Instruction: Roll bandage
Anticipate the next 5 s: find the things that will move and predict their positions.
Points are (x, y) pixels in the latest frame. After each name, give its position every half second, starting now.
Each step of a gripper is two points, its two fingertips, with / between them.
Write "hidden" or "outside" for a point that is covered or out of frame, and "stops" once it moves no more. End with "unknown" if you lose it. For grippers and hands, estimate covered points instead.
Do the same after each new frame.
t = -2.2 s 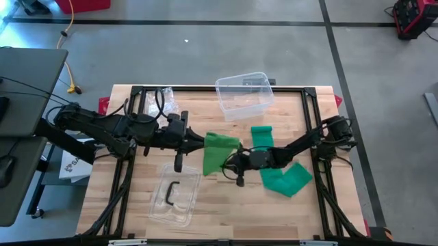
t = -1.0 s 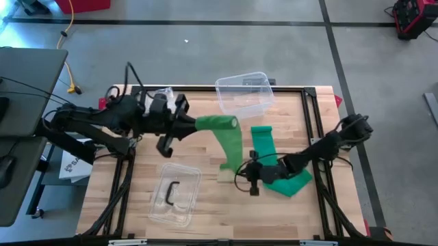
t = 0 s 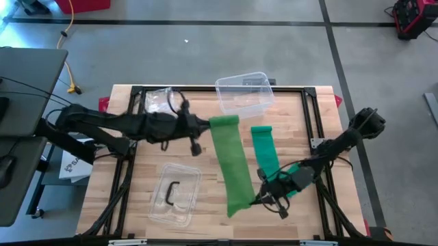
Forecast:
light green bandage: (232, 164) (231, 159) (225, 172) stops
robot's left gripper: (215, 125)/(215, 125) (216, 151)/(216, 152) (211, 172)/(210, 173) (212, 164)/(212, 165) (212, 163)/(212, 164) (212, 164)/(212, 165) (212, 165)/(212, 166) (212, 164)/(212, 165) (212, 164)/(212, 164) (212, 163)/(212, 164) (209, 160)/(209, 166)
robot's right gripper: (249, 204)/(249, 204) (246, 178)/(247, 173) (255, 192)/(253, 177) (238, 185)/(242, 171) (232, 177)/(236, 162) (232, 172)/(236, 157) (233, 173)/(238, 158) (239, 179)/(244, 164) (234, 177)/(239, 162) (228, 175)/(231, 160) (229, 164)/(229, 164)

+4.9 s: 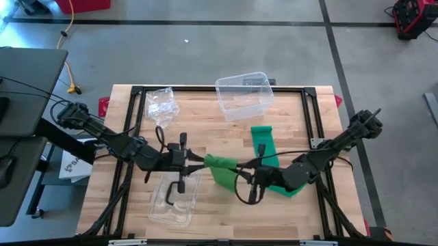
light green bandage: (223, 170) (227, 166) (227, 166) (227, 169) (225, 165) (227, 166) (230, 173) (233, 178) stops
robot's left gripper: (211, 161)/(211, 164) (202, 152)/(202, 163) (218, 161)/(215, 173) (236, 156)/(236, 161) (229, 140)/(229, 140) (228, 160)/(228, 160) (234, 189)/(233, 191) (226, 173)/(223, 181) (218, 160)/(216, 171) (224, 165)/(220, 175) (225, 168)/(222, 179)
robot's right gripper: (228, 165)/(229, 164) (237, 165)/(237, 165) (238, 166)/(238, 166) (238, 168)/(238, 167) (241, 182)/(241, 182) (243, 166)/(243, 166) (240, 164)/(240, 164) (245, 174)/(245, 174) stops

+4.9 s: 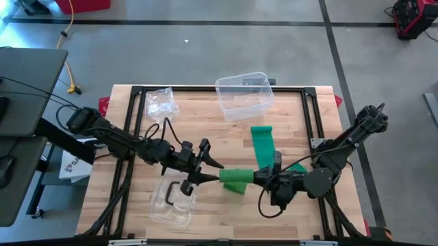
light green bandage: (236, 179) (236, 180) (235, 180) (233, 179) (232, 179) (232, 181) (230, 184) (229, 187) (228, 189) (229, 187) (230, 184)
robot's left gripper: (225, 168)/(221, 178) (224, 172)/(222, 180) (223, 177)/(223, 178) (218, 172)/(218, 172) (216, 173)/(216, 173) (215, 179)/(215, 179) (214, 182)/(214, 182) stops
robot's right gripper: (244, 176)/(244, 175) (244, 176)/(244, 175) (243, 177)/(243, 176) (243, 185)/(243, 174) (249, 191)/(247, 179) (251, 179)/(251, 168) (248, 180)/(248, 170) (244, 184)/(243, 173) (244, 190)/(242, 179) (242, 189)/(241, 177) (239, 180)/(238, 176)

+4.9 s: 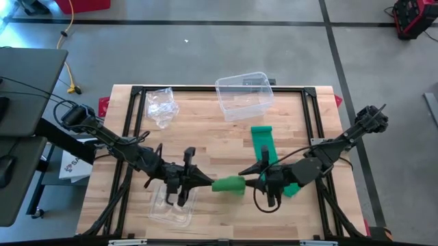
light green bandage: (230, 184) (229, 181) (231, 178) (230, 179) (230, 180) (228, 182) (222, 187) (219, 191) (219, 192) (216, 190) (218, 188)
robot's left gripper: (213, 184)/(213, 184) (217, 171)/(217, 175) (219, 169)/(218, 174) (219, 172)/(219, 172) (217, 175)/(217, 176) (214, 182)/(214, 182) (209, 182)/(209, 182) (204, 186)/(204, 186) (206, 183)/(206, 183) (206, 183)/(206, 183) (212, 177)/(212, 178)
robot's right gripper: (240, 183)/(239, 176) (239, 170)/(239, 170) (240, 171)/(240, 171) (242, 175)/(242, 171) (248, 177)/(248, 168) (246, 179)/(244, 168) (243, 184)/(241, 172) (240, 189)/(238, 177) (236, 191)/(235, 180) (236, 185)/(236, 177) (235, 187)/(235, 182)

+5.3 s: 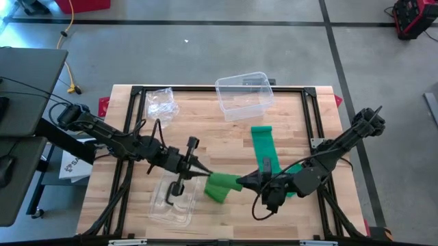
light green bandage: (221, 186) (220, 180) (220, 180) (220, 178) (219, 175) stops
robot's left gripper: (213, 172)/(213, 173) (216, 165)/(214, 171) (216, 167)/(216, 168) (213, 164)/(213, 164) (208, 165)/(208, 166) (208, 158)/(208, 159) (216, 158)/(216, 158) (218, 159)/(218, 160) (218, 159)/(218, 159) (220, 161)/(220, 161) (219, 164)/(219, 165)
robot's right gripper: (236, 182)/(236, 182) (233, 178)/(232, 178) (232, 179)/(232, 179) (239, 173)/(240, 170) (247, 170)/(248, 160) (241, 170)/(241, 160) (256, 180)/(258, 172) (239, 178)/(240, 170) (230, 170)/(231, 158) (228, 163)/(228, 159) (232, 155)/(233, 153)

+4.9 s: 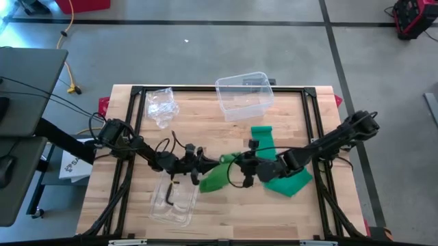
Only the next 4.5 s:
light green bandage: (219, 173) (237, 187) (276, 226) (264, 203) (242, 196) (242, 196) (243, 195) (238, 185) (236, 181) (237, 181)
robot's left gripper: (220, 164)/(220, 164) (219, 163)/(219, 165) (216, 192)/(216, 194) (212, 178)/(212, 179) (209, 174)/(210, 176) (209, 174)/(210, 176) (191, 158)/(191, 159) (190, 151)/(191, 153) (189, 159)/(190, 160) (192, 162)/(192, 163)
robot's right gripper: (231, 157)/(231, 156) (241, 165)/(241, 163) (282, 224)/(280, 221) (232, 179)/(232, 177) (227, 173)/(226, 172) (227, 173)/(227, 172) (225, 165)/(224, 163) (217, 153)/(216, 151) (211, 148)/(210, 139) (210, 155)/(209, 145)

